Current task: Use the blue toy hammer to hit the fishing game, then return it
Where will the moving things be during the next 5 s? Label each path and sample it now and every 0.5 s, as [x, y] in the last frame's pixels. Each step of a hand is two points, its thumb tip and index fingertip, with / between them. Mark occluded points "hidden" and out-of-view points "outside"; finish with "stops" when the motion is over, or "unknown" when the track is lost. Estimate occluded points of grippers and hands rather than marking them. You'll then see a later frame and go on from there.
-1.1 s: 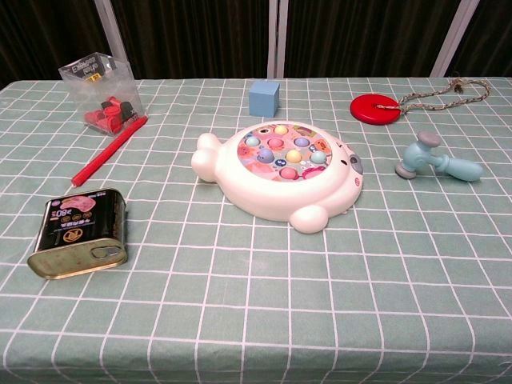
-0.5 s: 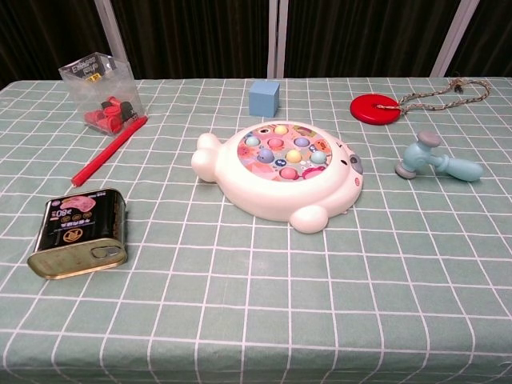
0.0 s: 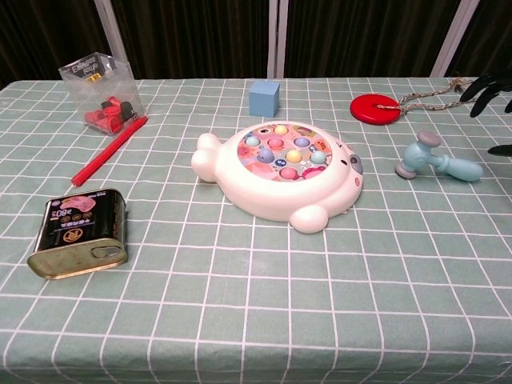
blue toy hammer: [437, 161] [437, 161] [437, 161] [437, 159] [438, 155] [434, 138] [397, 117] [357, 118] [351, 129] [350, 112] [346, 127]
five-fingered robot hand: [488, 151]/[462, 100] [446, 165]/[438, 143] [433, 168]/[434, 152] [430, 165]/[434, 152] [430, 160]/[434, 148] [426, 145]/[429, 132] [390, 125]/[393, 110] [350, 126]/[351, 112] [344, 137]/[344, 123] [344, 120]/[344, 105] [338, 134]/[338, 119]

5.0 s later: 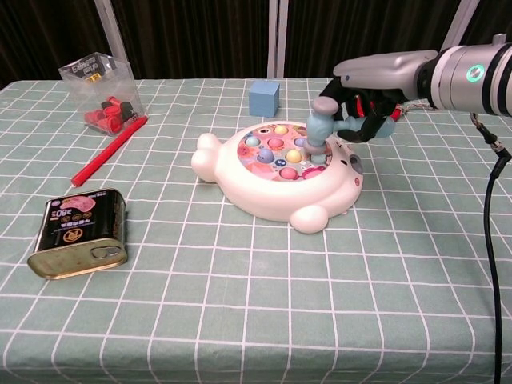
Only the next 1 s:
blue toy hammer: [346, 127] [434, 110] [448, 162]
five-fingered robot hand: [338, 134]/[338, 119] [425, 119]/[429, 105] [442, 170]/[444, 156]

